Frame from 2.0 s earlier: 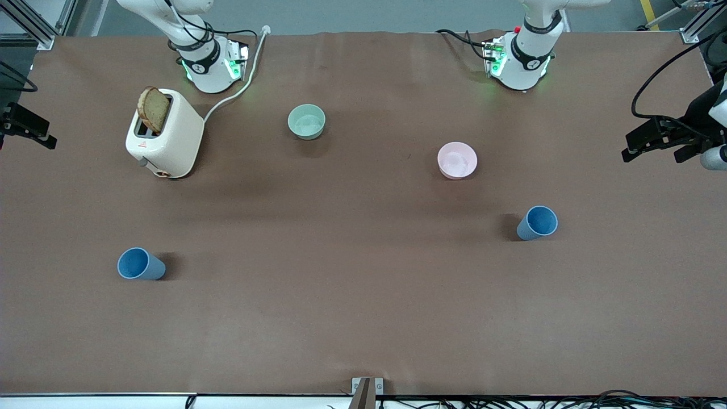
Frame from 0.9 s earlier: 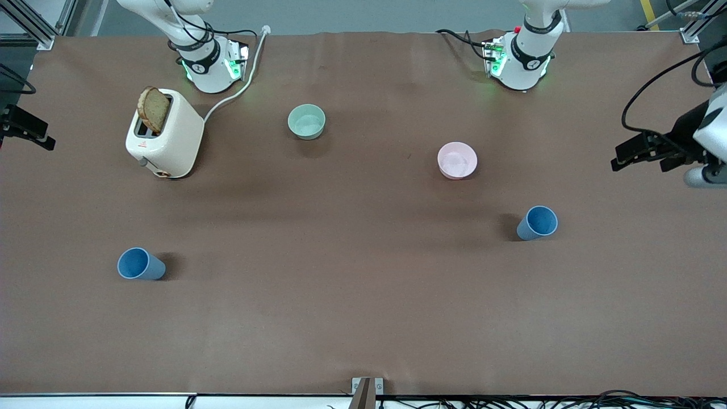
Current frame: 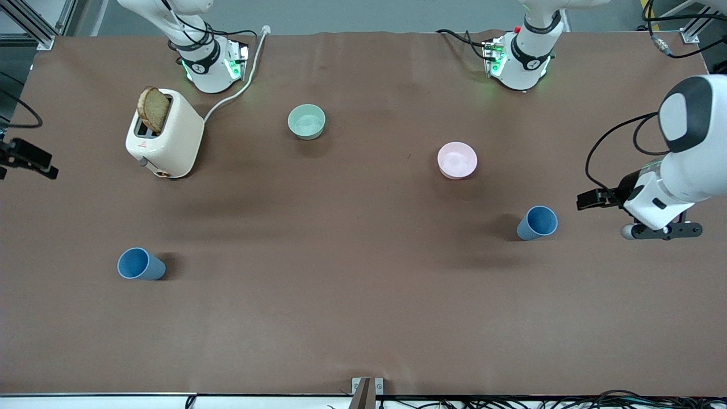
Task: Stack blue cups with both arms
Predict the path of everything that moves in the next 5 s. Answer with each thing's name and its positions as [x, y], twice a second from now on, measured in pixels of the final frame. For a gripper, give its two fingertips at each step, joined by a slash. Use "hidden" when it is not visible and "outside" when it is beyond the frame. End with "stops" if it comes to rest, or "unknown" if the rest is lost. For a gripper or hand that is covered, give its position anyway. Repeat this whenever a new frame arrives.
blue cup: [537, 223] [537, 223] [537, 223] [537, 223] [537, 223] [542, 228] [488, 229] hidden hidden hidden [356, 193]
blue cup: [141, 265] [141, 265] [141, 265] [141, 265] [141, 265] [138, 268] [111, 251] [103, 216] [102, 178] [99, 155] [93, 165]
robot's left gripper: [580, 207]/[617, 205] [558, 214]/[591, 212] [546, 225]/[577, 223] [542, 224]/[568, 223] [547, 224]/[558, 224] [555, 227]/[557, 227] [513, 235]/[515, 235] [427, 218]/[429, 219] [379, 208]/[380, 209] [367, 197]/[369, 199] [356, 191]/[373, 205]
robot's right gripper: [7, 177]/[54, 177] [34, 228]/[75, 230] [77, 258]/[111, 260] [102, 263]/[131, 266] [121, 263]/[138, 265] [127, 267]/[128, 267] [97, 256]/[98, 256] [72, 196]/[74, 196] [82, 151]/[84, 151] [79, 158]/[82, 158] [75, 166]/[77, 166]

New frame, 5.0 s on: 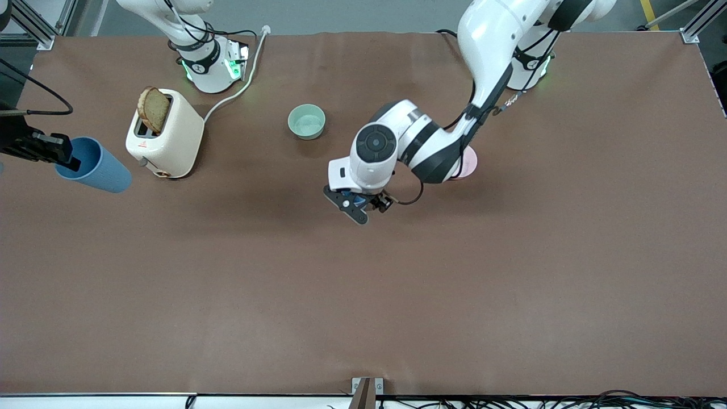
blue cup: [93, 165] [128, 167] [214, 172] [303, 175] [345, 178] [351, 180] [356, 183] [356, 190] stops
robot's left gripper: [356, 190]/[374, 205] [411, 195]/[447, 212] [531, 240]/[575, 245] [630, 238]/[678, 234] [674, 192]/[723, 184] [660, 190]/[707, 182] [654, 191]/[700, 184] [652, 192]/[698, 184] [649, 185]/[696, 182] stops
robot's right gripper: [75, 166]/[77, 166] [88, 164]/[90, 164] [202, 174]/[204, 174] [299, 179]/[301, 179] [331, 179]/[333, 179] [339, 177]/[341, 177] [341, 181]/[343, 181] [329, 185]/[349, 184] [238, 184]/[273, 189] [100, 176]/[137, 183] [12, 141]/[57, 145]

